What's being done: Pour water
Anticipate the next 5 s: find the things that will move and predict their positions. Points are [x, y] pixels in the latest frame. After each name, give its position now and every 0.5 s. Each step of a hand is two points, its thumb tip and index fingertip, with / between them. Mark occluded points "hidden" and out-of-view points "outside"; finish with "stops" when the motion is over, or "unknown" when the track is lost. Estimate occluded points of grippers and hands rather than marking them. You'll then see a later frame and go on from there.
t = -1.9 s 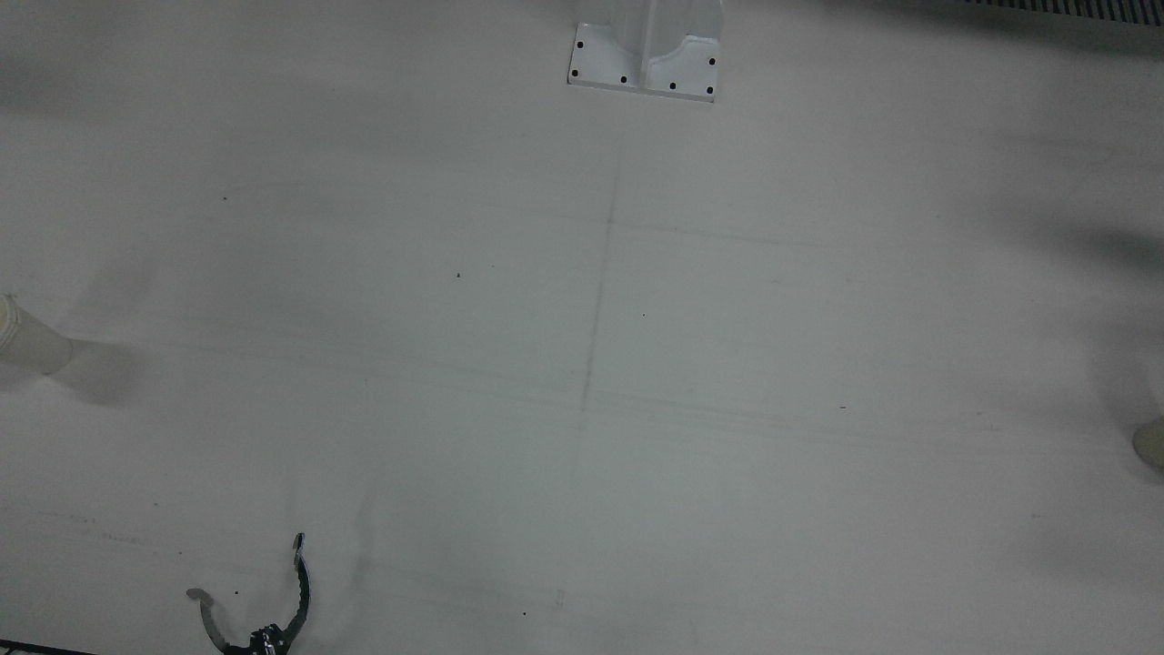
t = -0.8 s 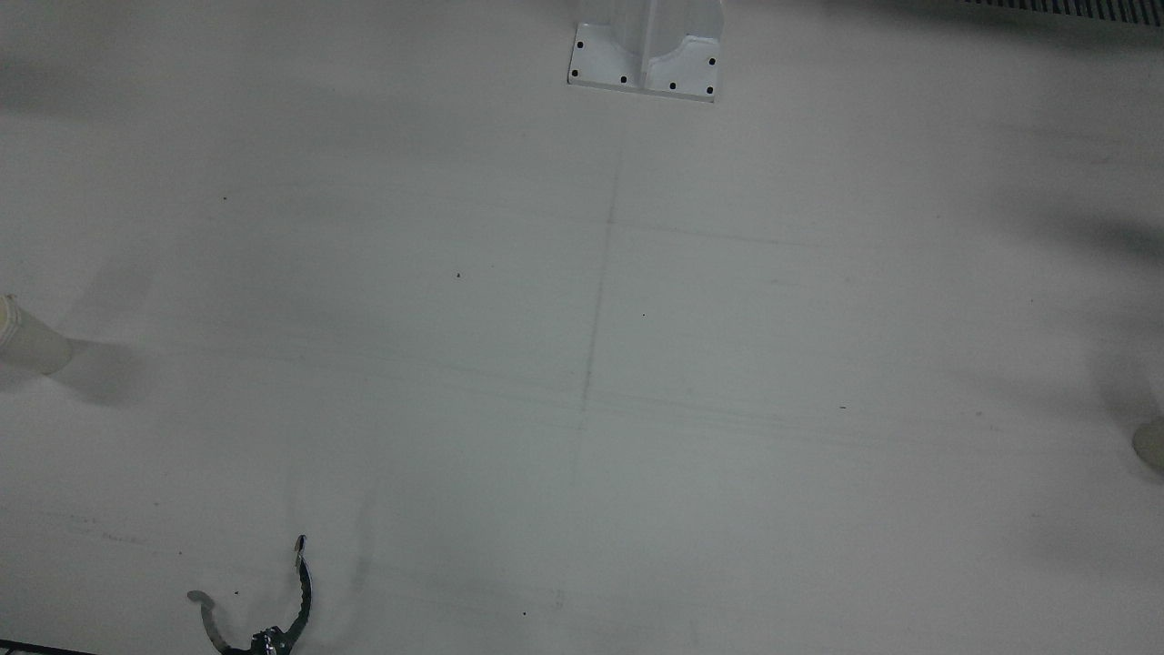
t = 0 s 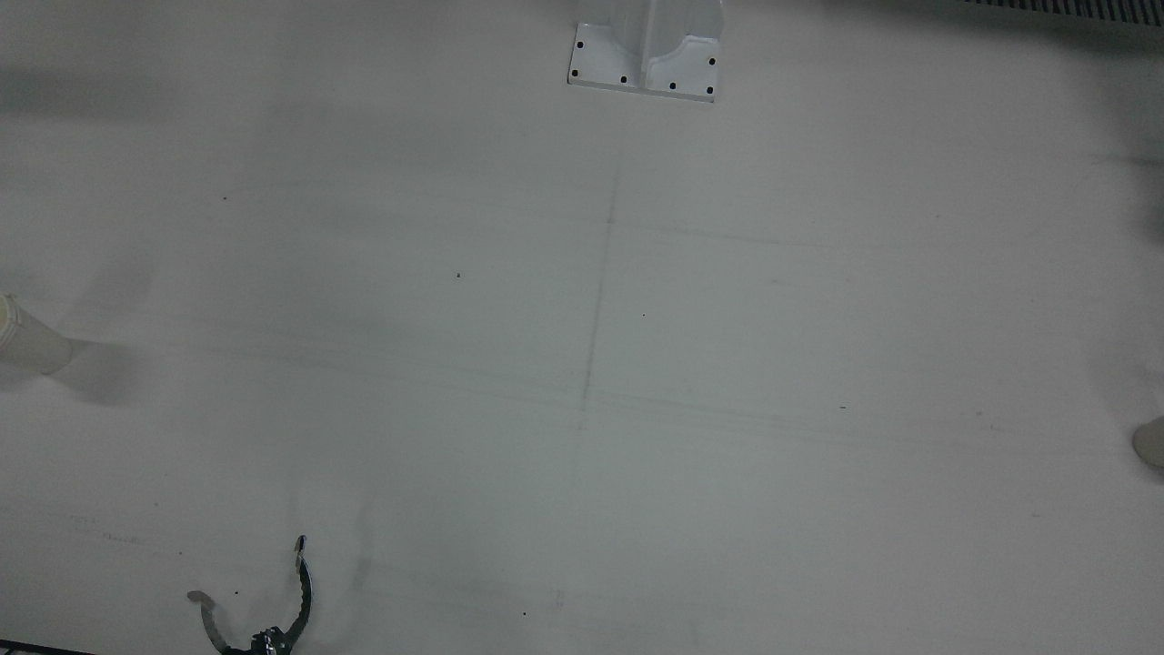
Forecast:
beige paper cup: [1159, 446] [1159, 446] [1159, 446] [1159, 446] [1159, 446] [1159, 446] [1156, 444] [1152, 441] [1148, 438] [1144, 434] [1142, 430]

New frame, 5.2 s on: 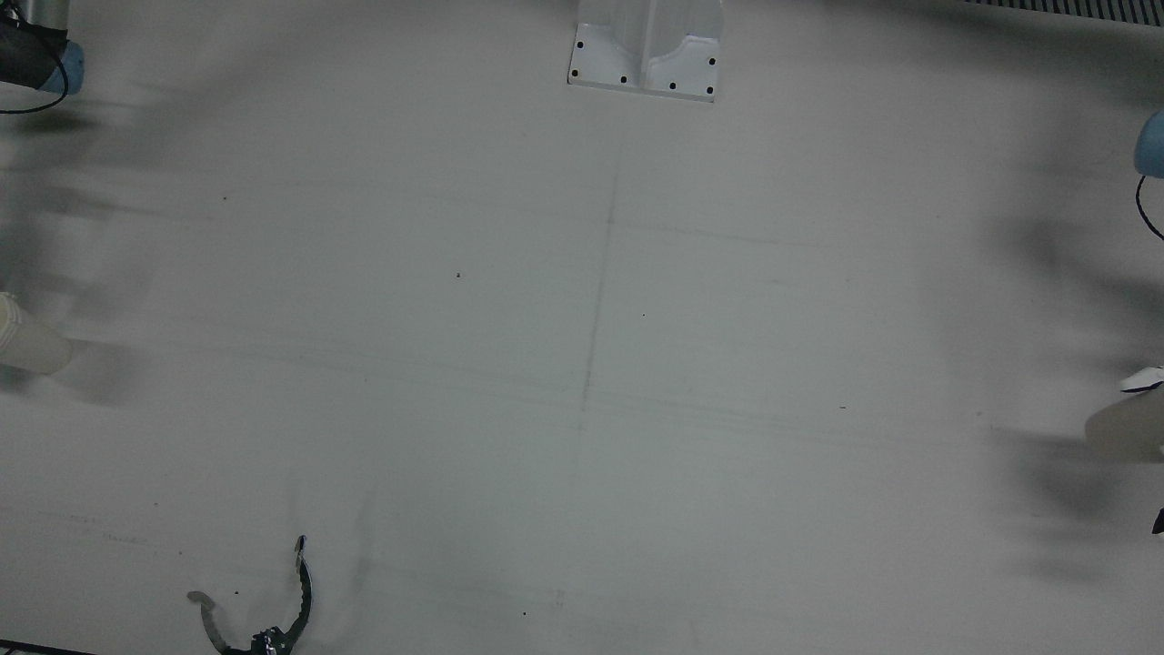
white ribbed-rim cup: [24, 338] [27, 336] [30, 334] [33, 333] hidden hidden hidden hidden [418, 196] [416, 260] hidden
beige paper cup: [1140, 428] [1143, 428] [1146, 429] [1109, 421] [967, 392] [826, 362] [702, 334] [614, 307] [550, 287] [564, 287] [682, 312]
left robot hand: outside outside outside [71, 318]/[62, 380] outside outside outside outside [419, 163]/[484, 281] [416, 220]/[462, 337] outside
right robot hand: [1122, 388]/[1160, 449] [1126, 388]/[1161, 451] [1129, 388]/[1162, 452] [1092, 380]/[1119, 444] [949, 352]/[959, 410] [805, 325]/[798, 376] [685, 297]/[661, 344] [613, 268]/[572, 315] [561, 246]/[506, 294] [575, 245]/[517, 296] [671, 271]/[642, 322]

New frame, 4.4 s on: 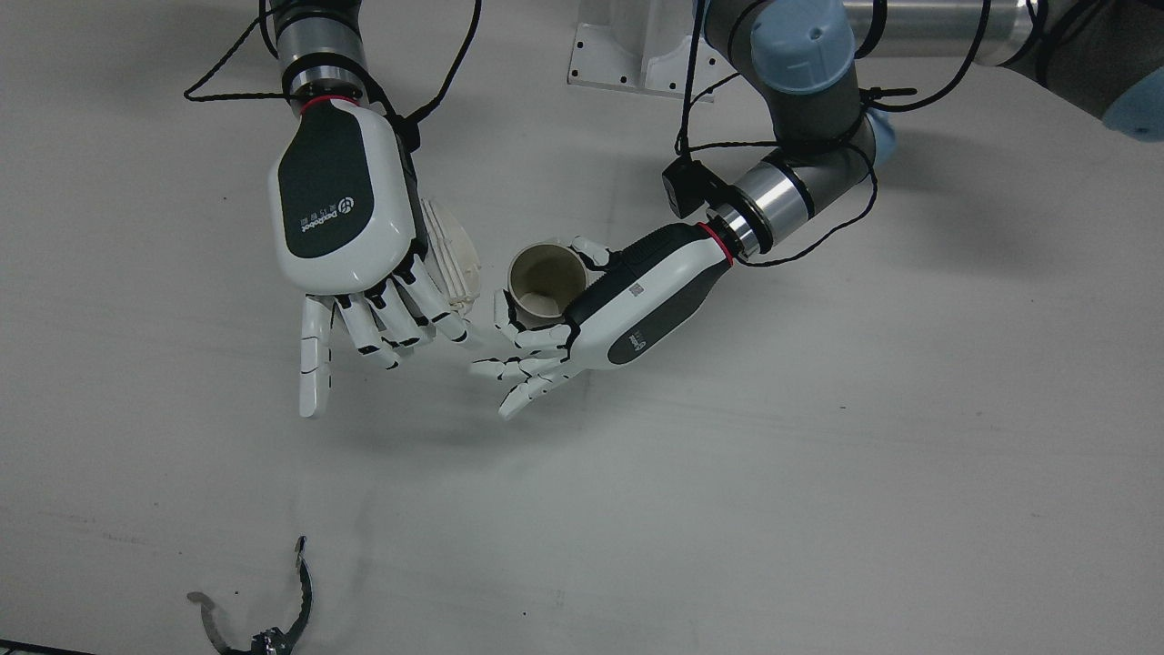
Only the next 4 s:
beige paper cup: [547, 284] [666, 309] [784, 334] [909, 374] [1034, 414] [1159, 455] stops
right robot hand: [562, 242]/[500, 293] [658, 268]/[625, 319] [754, 294]/[749, 345] [886, 332]/[886, 389] [1019, 372]/[1024, 434] [1153, 411]/[1162, 479] outside outside outside

